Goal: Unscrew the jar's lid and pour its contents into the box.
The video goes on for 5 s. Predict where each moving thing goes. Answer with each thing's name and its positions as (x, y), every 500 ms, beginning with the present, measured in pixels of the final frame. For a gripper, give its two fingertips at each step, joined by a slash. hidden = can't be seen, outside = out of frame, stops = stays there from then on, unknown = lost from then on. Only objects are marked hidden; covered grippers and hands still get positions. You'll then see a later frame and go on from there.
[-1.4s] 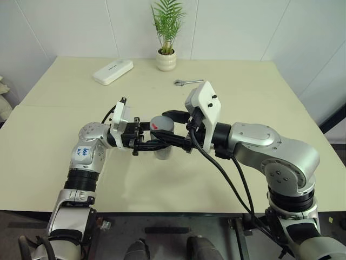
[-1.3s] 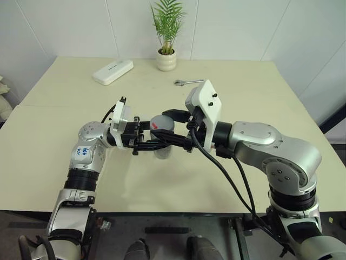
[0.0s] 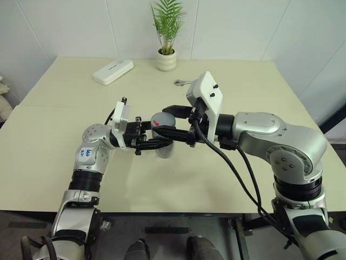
silver jar with red stripe: (164, 139) (167, 155) (154, 129) (130, 106) (115, 96) (117, 96) (126, 102) (137, 100) (142, 97) (136, 94) (109, 86)
gray round lid with red mark: (163, 121) (180, 77) (212, 111) (218, 148) (218, 151) (220, 152) (220, 151) (223, 152) (226, 153) (225, 152) (224, 151)
left gripper: (173, 141)/(168, 125) (176, 160)/(171, 142) (163, 134)/(157, 116) (141, 109)/(131, 95) (127, 97)/(116, 84) (129, 101)/(121, 88) (139, 105)/(131, 101) (148, 107)/(145, 102) (152, 107)/(149, 101) (147, 102)/(143, 99) (120, 80)/(114, 90)
right gripper: (152, 128)/(162, 110) (166, 84)/(181, 64) (201, 114)/(215, 102) (209, 148)/(222, 141) (205, 155)/(220, 142) (203, 158)/(216, 136) (204, 164)/(214, 137) (202, 161)/(212, 136) (201, 161)/(211, 135) (201, 156)/(211, 131) (203, 155)/(211, 130)

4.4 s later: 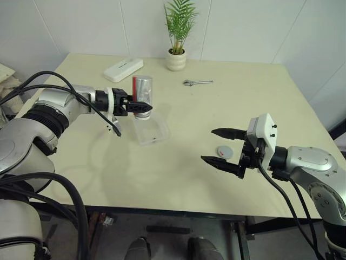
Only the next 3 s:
silver jar with red stripe: (142, 97) (111, 82) (100, 101) (95, 119) (95, 126) (94, 128) (91, 130)
gray round lid with red mark: (225, 152) (224, 152) (220, 149) (220, 149) (220, 149) (218, 148) (216, 148)
left gripper: (153, 108)/(149, 101) (123, 76)/(119, 88) (109, 96)/(96, 95) (103, 113)/(88, 109) (107, 116)/(87, 111) (104, 123)/(83, 117) (99, 133)/(77, 124)

